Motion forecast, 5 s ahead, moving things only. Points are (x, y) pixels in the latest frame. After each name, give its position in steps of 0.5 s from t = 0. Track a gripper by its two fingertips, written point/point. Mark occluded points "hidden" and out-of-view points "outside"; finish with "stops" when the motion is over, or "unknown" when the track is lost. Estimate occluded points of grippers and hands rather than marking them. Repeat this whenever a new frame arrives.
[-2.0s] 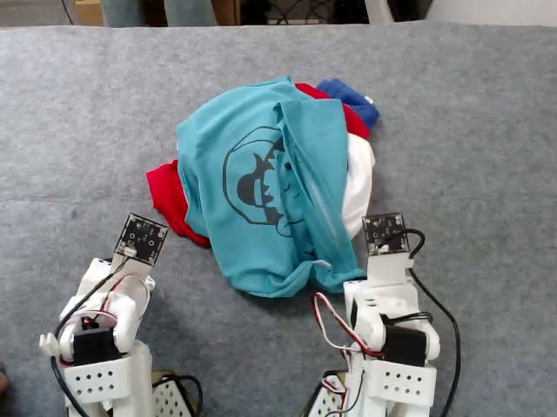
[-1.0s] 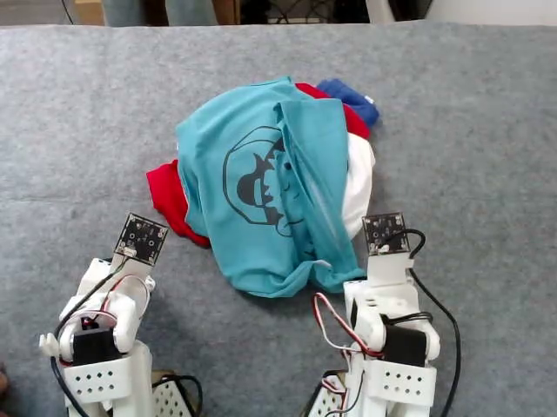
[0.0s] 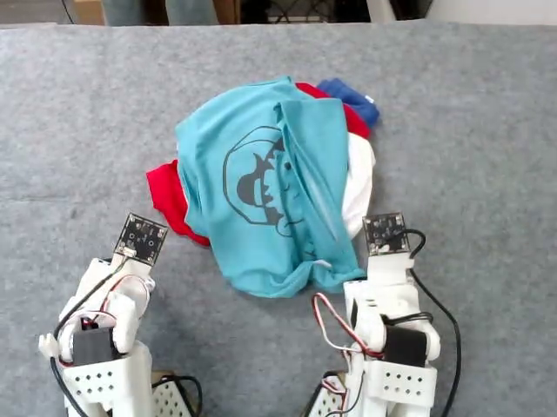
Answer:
teal printed T-shirt: (269, 186) (269, 186) (269, 186) (269, 186) (269, 186) (269, 186) (269, 188) (269, 188) (272, 187) (294, 177) (322, 173)
left gripper: (124, 271)/(133, 274) (124, 271)/(133, 274) (124, 271)/(133, 274) (124, 271)/(133, 274) (125, 270)/(133, 273) (125, 266)/(133, 271) (54, 245)/(64, 248) (45, 239)/(54, 239) (42, 237)/(53, 235) (42, 237)/(54, 235) (40, 237)/(70, 236)
right gripper: (378, 275)/(368, 276) (378, 275)/(368, 276) (378, 275)/(368, 276) (378, 275)/(368, 276) (378, 274)/(368, 275) (378, 269)/(369, 270) (376, 194)/(354, 206) (336, 97)/(280, 146) (276, 159)/(247, 181) (323, 137)/(308, 146) (362, 124)/(352, 127)

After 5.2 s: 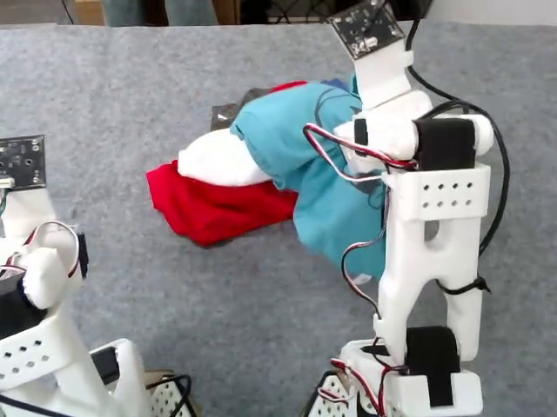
teal printed T-shirt: (335, 174) (343, 206) (345, 212) (348, 207) (355, 201) (350, 208) (350, 208) (350, 208) (350, 208) (358, 211) (383, 208)
white T-shirt: (299, 182) (301, 185) (302, 185) (306, 180) (314, 181) (312, 186) stops
left gripper: (38, 237)/(80, 237) (38, 237)/(93, 235) (38, 237)/(93, 235) (38, 237)/(93, 235) (38, 237)/(93, 236) (40, 240)/(96, 240) (41, 242)/(97, 243) (41, 242)/(97, 243) (41, 242)/(97, 243) (41, 242)/(97, 243) (46, 225)/(103, 228)
right gripper: (375, 121)/(366, 124) (357, 157)/(317, 168) (299, 162)/(276, 170) (328, 140)/(313, 146) (365, 141)/(331, 154) (312, 195)/(271, 220) (322, 197)/(284, 219) (330, 198)/(292, 218) (306, 206)/(278, 224) (328, 185)/(315, 192) (406, 152)/(396, 155)

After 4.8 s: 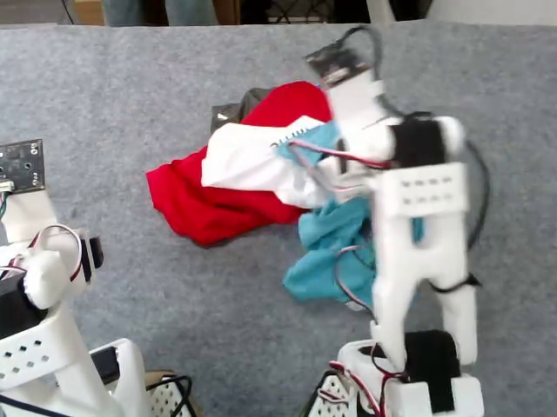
teal printed T-shirt: (369, 215) (404, 198) (450, 226) (440, 242) stops
white T-shirt: (312, 187) (315, 189) (317, 191) (319, 194) (265, 178) (154, 155) (91, 163) (65, 167) stops
red T-shirt: (257, 165) (257, 165) (257, 165) (257, 165) (252, 161) (246, 157) (246, 157) (246, 157) (246, 157) (237, 156) (145, 146)
left gripper: (41, 242)/(97, 243) (54, 200)/(111, 204) (183, 156)/(232, 162) (256, 159)/(301, 166) (194, 145)/(204, 146) (57, 111)/(71, 106) (34, 94)/(68, 79) (92, 111)/(129, 98) (204, 150)/(234, 149) (223, 150)/(236, 151) (97, 105)/(108, 102)
right gripper: (366, 166)/(355, 170) (467, 132)/(458, 131) (540, 183)/(529, 177) (502, 251)/(487, 244) (453, 264)/(438, 260) (431, 263)/(417, 259) (430, 262)/(416, 258) (430, 262)/(416, 258) (431, 262)/(417, 259) (431, 262)/(418, 259) (427, 260)/(414, 258)

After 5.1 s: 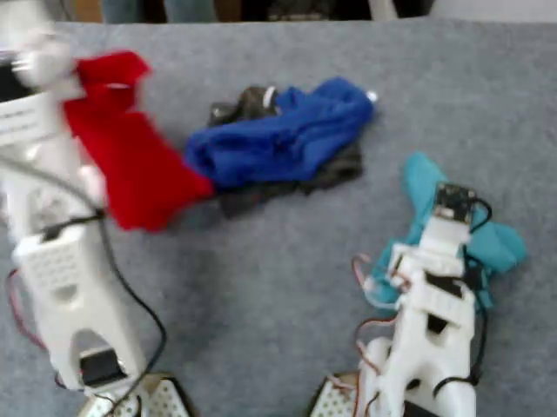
teal printed T-shirt: (440, 242) (404, 215) (396, 228) (394, 231) (390, 229) (387, 225) stops
red T-shirt: (123, 143) (12, 211) (8, 231) (11, 238) stops
royal blue T-shirt: (280, 136) (274, 144) (274, 144) (276, 144) (216, 151) (140, 160) (65, 169) stops
left gripper: (66, 94)/(77, 90) outside (146, 138)/(196, 136) (200, 162)/(227, 161) outside outside outside outside (141, 280)/(151, 282) stops
right gripper: (426, 260)/(413, 257) (366, 196)/(355, 199) (402, 219)/(391, 218) (411, 236)/(400, 235) (391, 239)/(380, 240) (365, 239)/(354, 242) (339, 240)/(328, 244) (346, 246)/(336, 249) (354, 251)/(343, 254) stops

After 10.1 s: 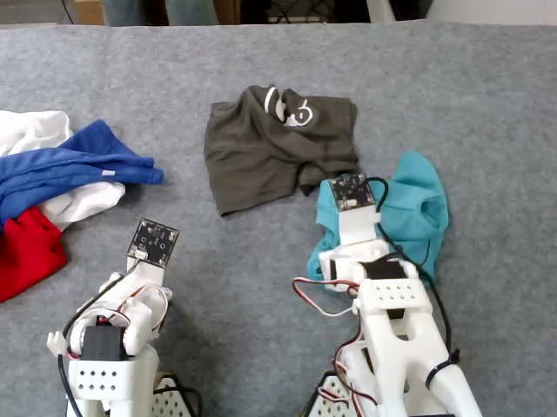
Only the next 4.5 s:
dark olive T-shirt: (278, 147) (278, 147) (278, 147) (278, 147) (278, 147) (278, 147) (265, 143) (186, 133) (21, 152) (23, 189)
left gripper: (141, 282)/(151, 285) (142, 282)/(151, 285) (164, 287)/(172, 292) (159, 212)/(170, 215) (190, 171)/(228, 171) (203, 168)/(232, 166) (185, 149)/(194, 147) (99, 93)/(109, 89) outside outside

